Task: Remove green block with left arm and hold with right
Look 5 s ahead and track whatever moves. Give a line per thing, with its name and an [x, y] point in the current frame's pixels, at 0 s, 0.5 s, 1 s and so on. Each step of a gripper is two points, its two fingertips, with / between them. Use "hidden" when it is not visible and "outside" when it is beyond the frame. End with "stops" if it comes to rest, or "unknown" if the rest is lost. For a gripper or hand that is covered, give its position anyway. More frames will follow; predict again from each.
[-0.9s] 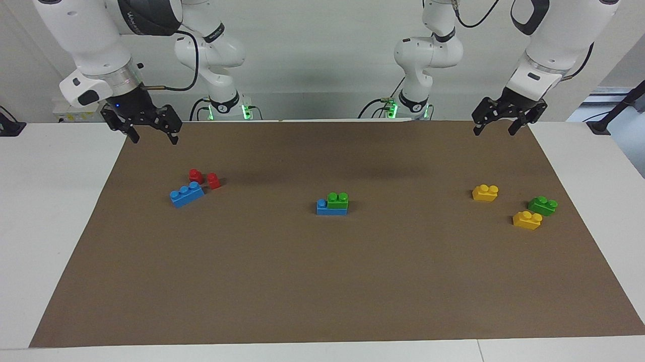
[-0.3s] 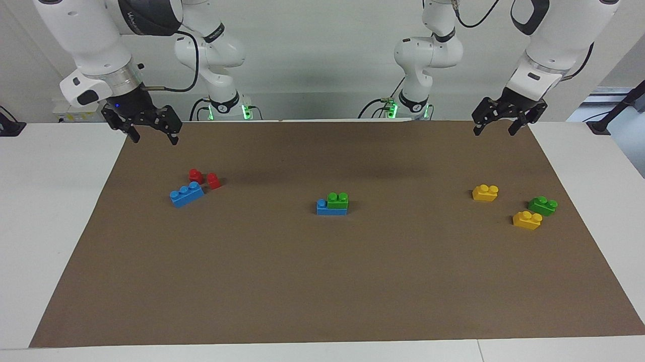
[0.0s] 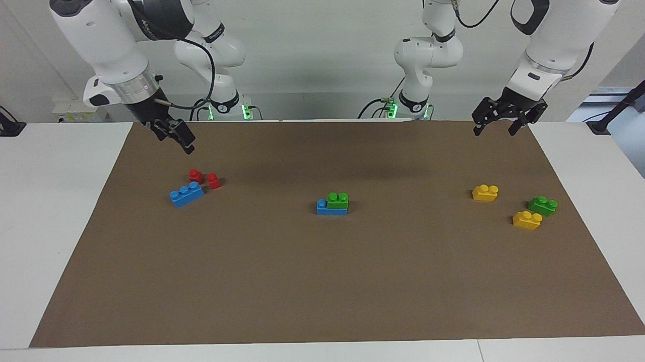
green block: [338, 200] [338, 200] [338, 200] [338, 200] [338, 200] [338, 200] [338, 200] [338, 200] [339, 201] [358, 184] [386, 180]
blue block: [332, 208] [332, 208] [332, 208] [332, 208] [332, 208] [332, 208] [332, 208] [332, 208] [332, 209] [326, 210] [278, 210]
robot's left gripper: [479, 133]/[511, 132] [461, 138]/[487, 130] [401, 155]/[414, 137] [366, 175]/[366, 154] [360, 196]/[354, 173] [352, 204]/[345, 182] [344, 206]/[338, 184] [341, 210]/[336, 192] [340, 207]/[338, 199] [364, 189]/[362, 180] [413, 191]/[412, 182]
robot's right gripper: [164, 138]/[189, 150] [233, 155]/[240, 179] [277, 180]/[279, 204] [303, 192]/[304, 216] [320, 195]/[321, 217] [322, 206]/[322, 216] [322, 207]/[322, 215] [322, 207]/[322, 215] [322, 208]/[322, 216] [313, 211]/[313, 219] [222, 214]/[223, 223]

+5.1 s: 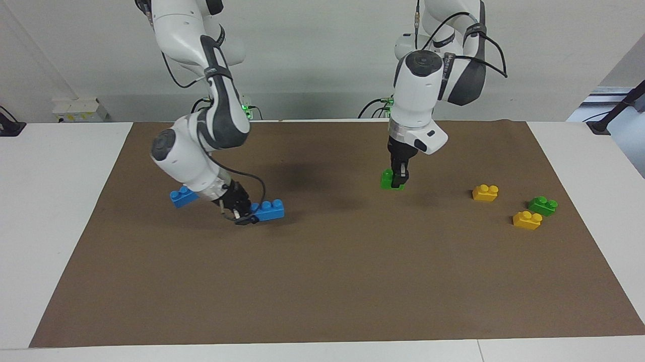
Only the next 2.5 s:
green block: [392, 180] [464, 199] [474, 217] [484, 235] stops
blue block: [267, 210] [202, 216] [208, 218] stops
robot's left gripper: [423, 193]/[423, 184] [468, 207]/[468, 198] [478, 229]/[478, 220] [488, 240]/[489, 232] [487, 246]/[492, 229] [495, 233]/[509, 217]
robot's right gripper: [206, 215]/[206, 224] [193, 218]/[193, 227] [200, 220]/[200, 228] [176, 209]/[189, 226] [152, 171]/[182, 175] [141, 142]/[176, 143]

